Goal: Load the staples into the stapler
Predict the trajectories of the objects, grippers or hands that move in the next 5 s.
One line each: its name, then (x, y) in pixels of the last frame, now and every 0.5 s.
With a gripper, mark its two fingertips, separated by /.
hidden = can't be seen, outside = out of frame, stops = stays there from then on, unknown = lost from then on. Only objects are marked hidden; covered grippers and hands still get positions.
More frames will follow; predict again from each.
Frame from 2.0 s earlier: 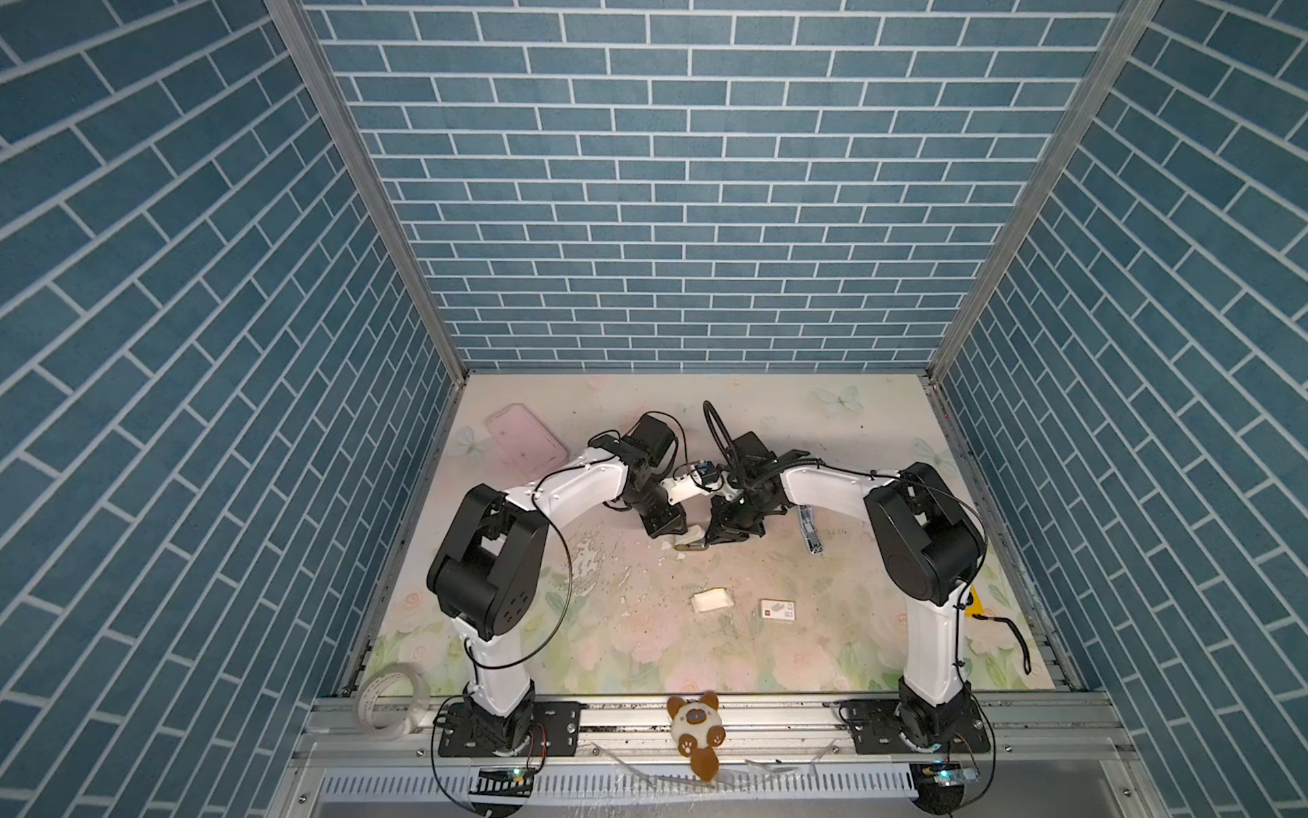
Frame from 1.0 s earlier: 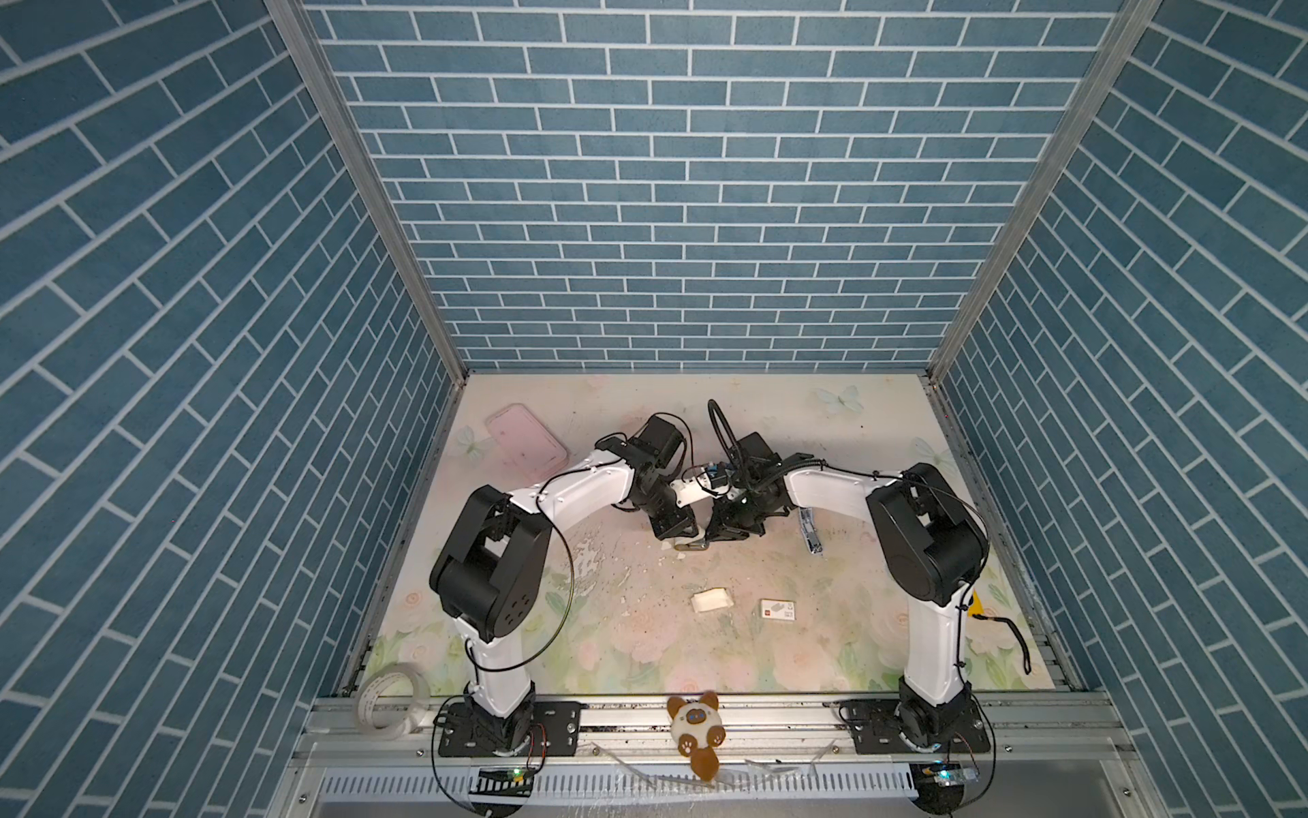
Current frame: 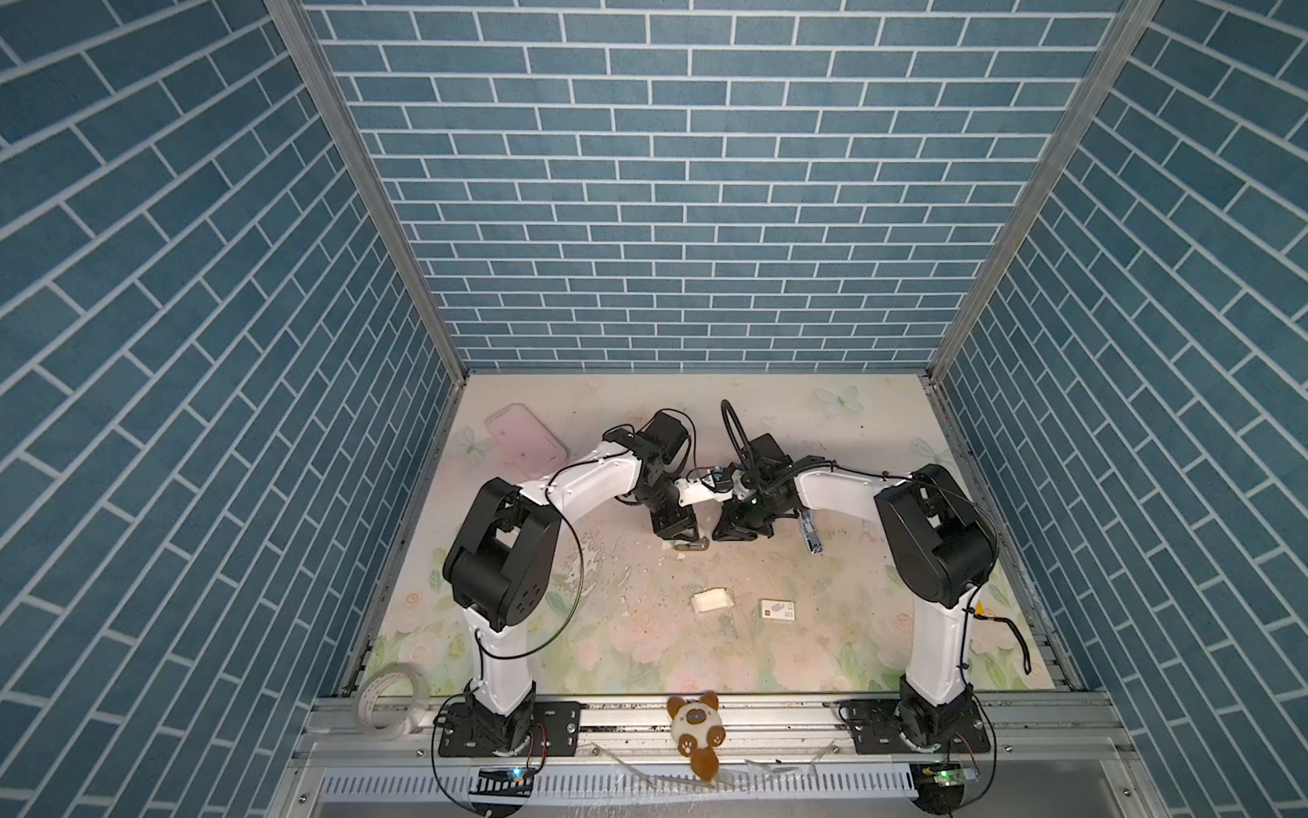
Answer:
robot's right gripper: (713, 536)/(717, 537) (726, 529)/(729, 530) (747, 523)/(750, 524) (752, 528)/(756, 529) (754, 529)/(758, 530) (755, 529)/(758, 530) (755, 530)/(758, 531) (762, 524)/(765, 525) (779, 526)/(783, 527) (787, 529)/(789, 530) (795, 534)/(798, 535)

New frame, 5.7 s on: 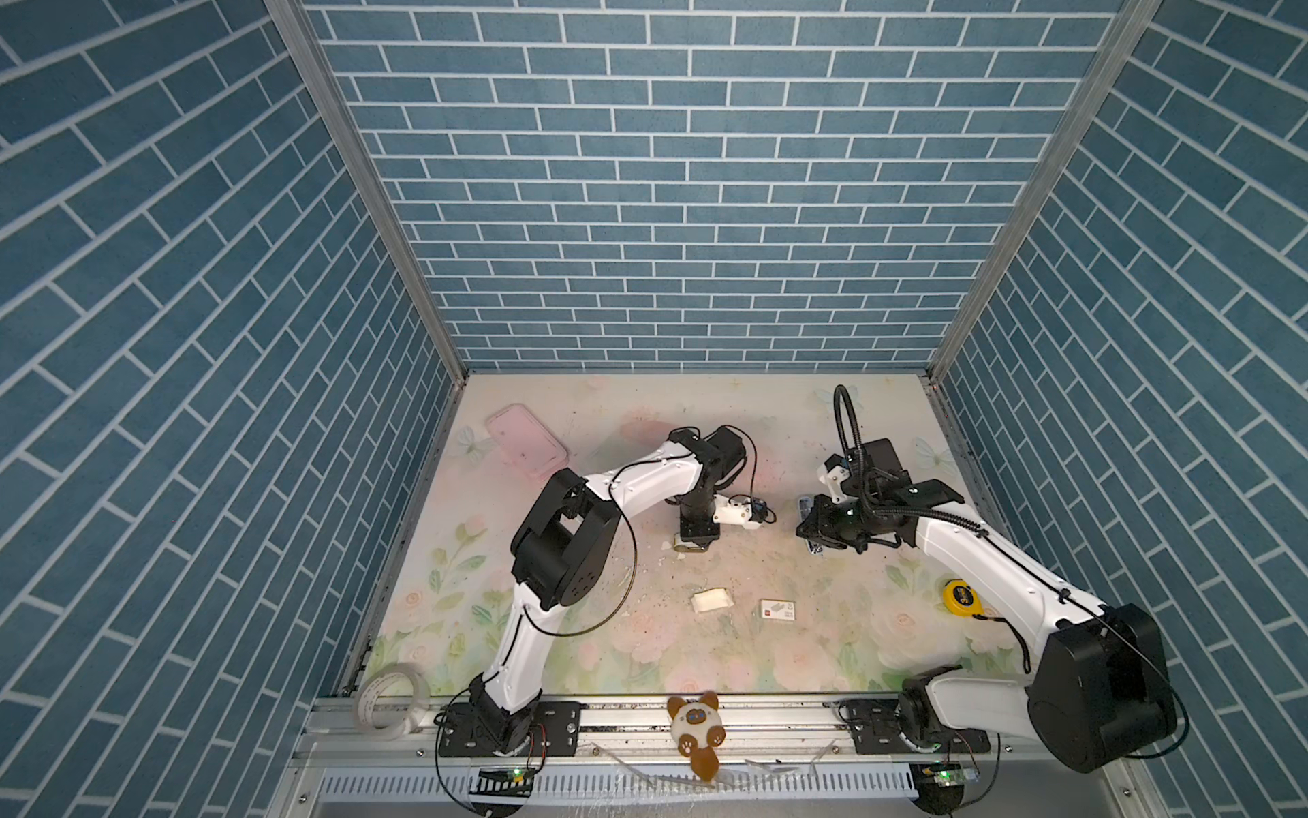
blue stapler: (809, 530) (809, 530) (809, 530) (809, 530) (809, 530) (809, 530) (804, 528) (788, 530) (780, 532) stops
robot's left gripper: (704, 535)/(704, 546) (705, 532)/(705, 549) (713, 497)/(716, 523) (691, 480)/(700, 504) (691, 485)/(700, 509) (691, 488)/(700, 512) (688, 490)/(697, 514) (686, 491)/(695, 515) (684, 490)/(693, 514) (685, 491)/(695, 515) (694, 477)/(704, 501)
robot's right gripper: (798, 531)/(801, 533) (799, 531)/(804, 533) (806, 535)/(821, 538) (804, 524)/(821, 526) (801, 523)/(818, 524) (798, 525)/(814, 525) (797, 526)/(808, 526) (777, 532)/(787, 530) (763, 539)/(777, 534) (773, 532)/(788, 527) (770, 562)/(778, 562)

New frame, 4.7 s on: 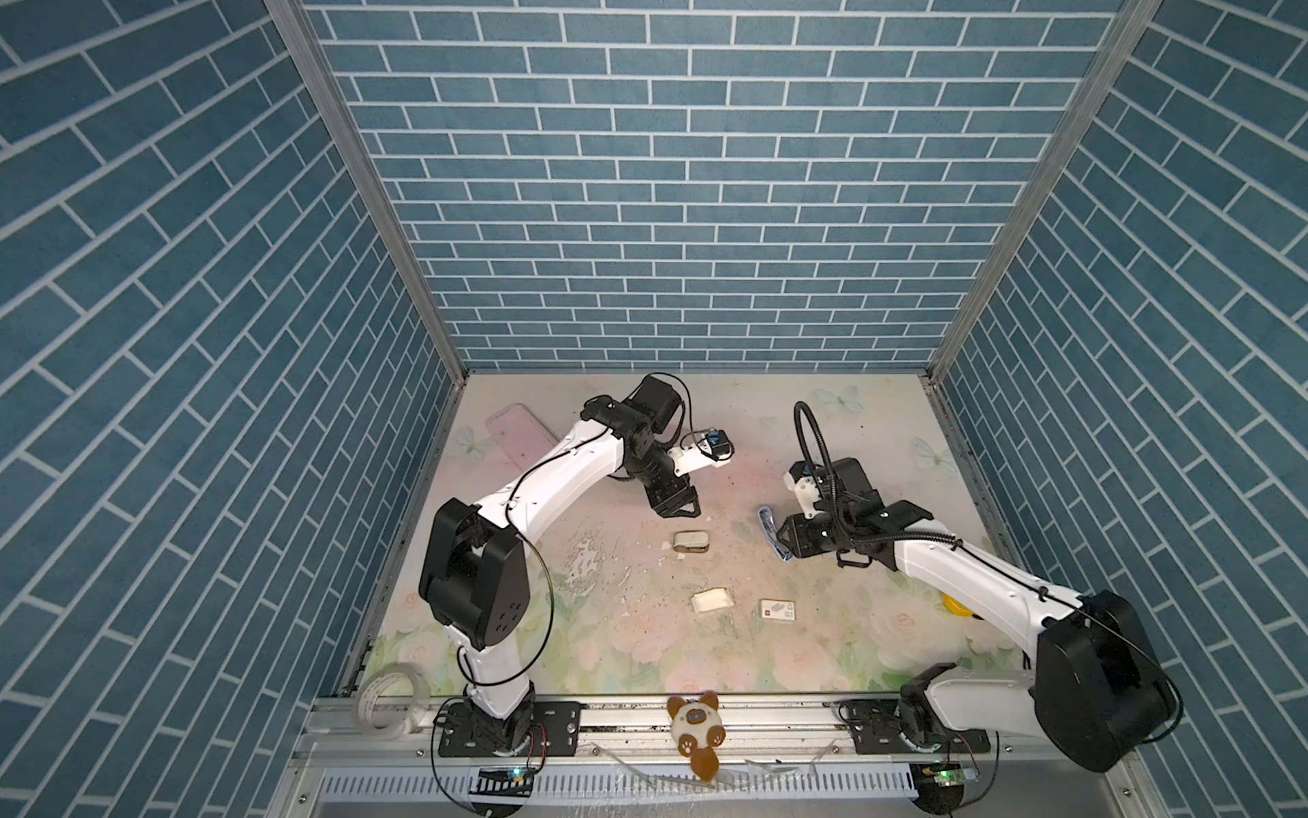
robot's right gripper: (777, 537)/(789, 534) (766, 563)/(773, 563) (770, 567)/(777, 567) (777, 557)/(784, 558) (779, 557)/(788, 558) (798, 531)/(811, 535) (780, 513)/(791, 516) (777, 517)/(786, 520) (775, 511)/(784, 513) (774, 519)/(783, 521) (777, 527)/(785, 529)

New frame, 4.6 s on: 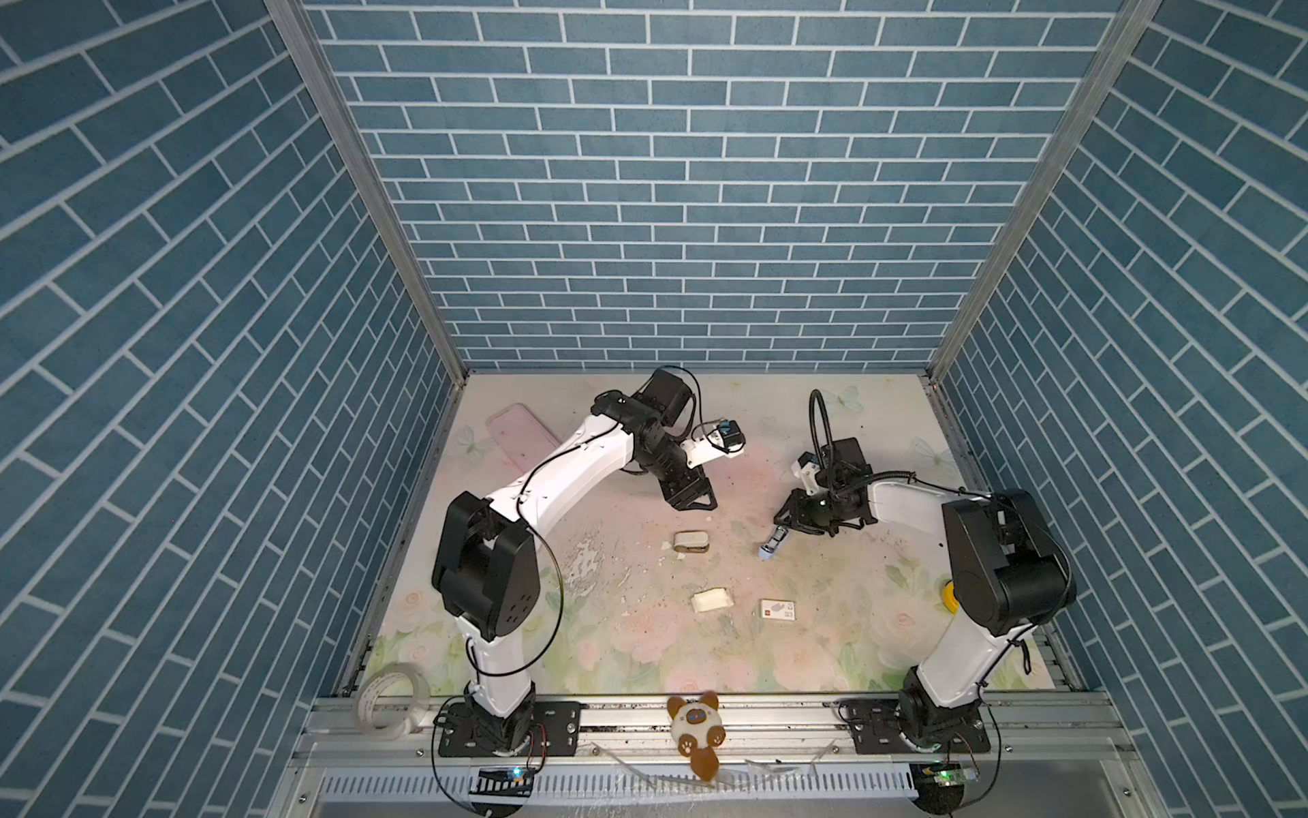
robot's left gripper: (704, 484)/(714, 507) (705, 485)/(715, 508) (717, 505)/(725, 528) (739, 528)/(745, 552) (740, 533)/(747, 556) (746, 540)/(752, 560) stops

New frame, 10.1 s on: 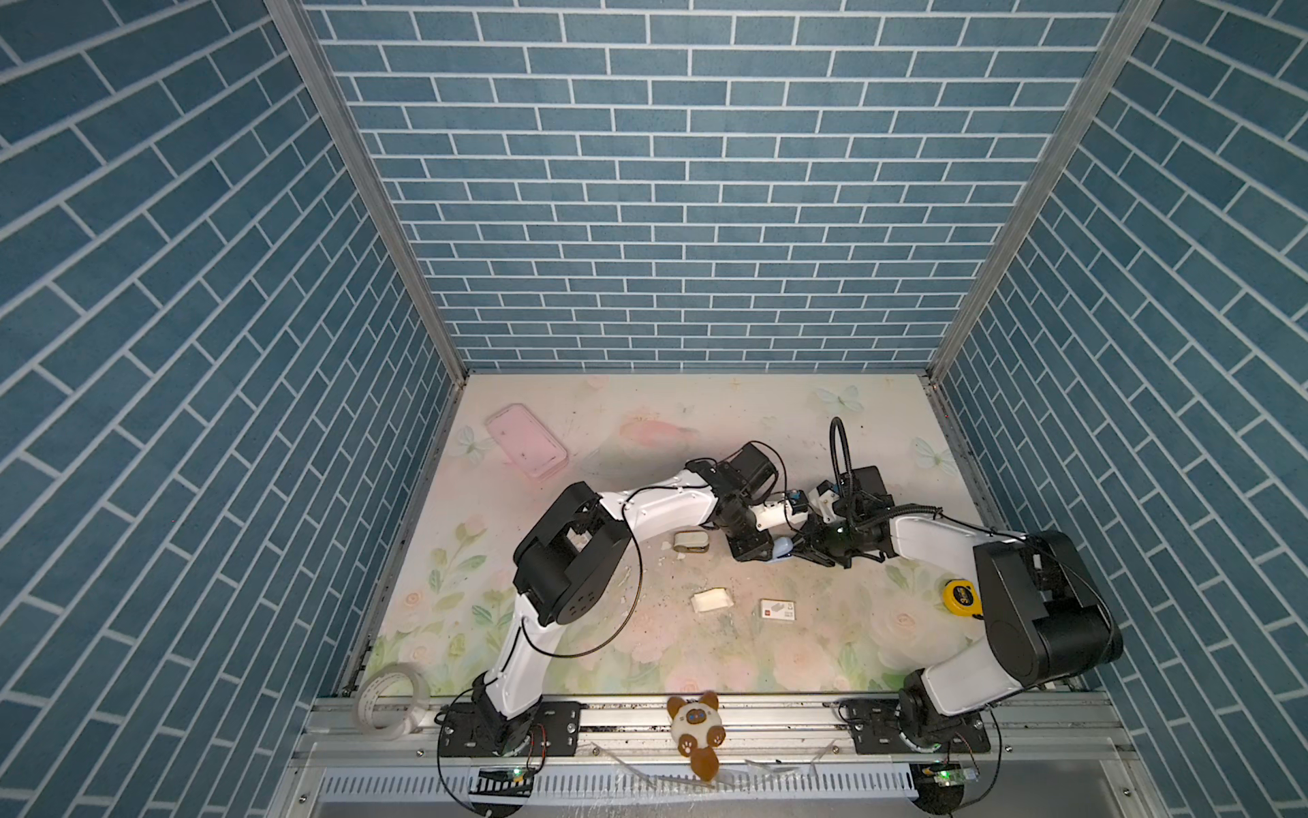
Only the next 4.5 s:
robot's right gripper: (785, 548)/(792, 551) (784, 543)/(791, 547) (790, 540)/(797, 544) (794, 534)/(801, 538) (810, 523)/(816, 528) (818, 523)/(824, 528) (820, 525)/(825, 530) (822, 526)/(826, 530) (835, 537)/(840, 541) (846, 548)/(851, 552)

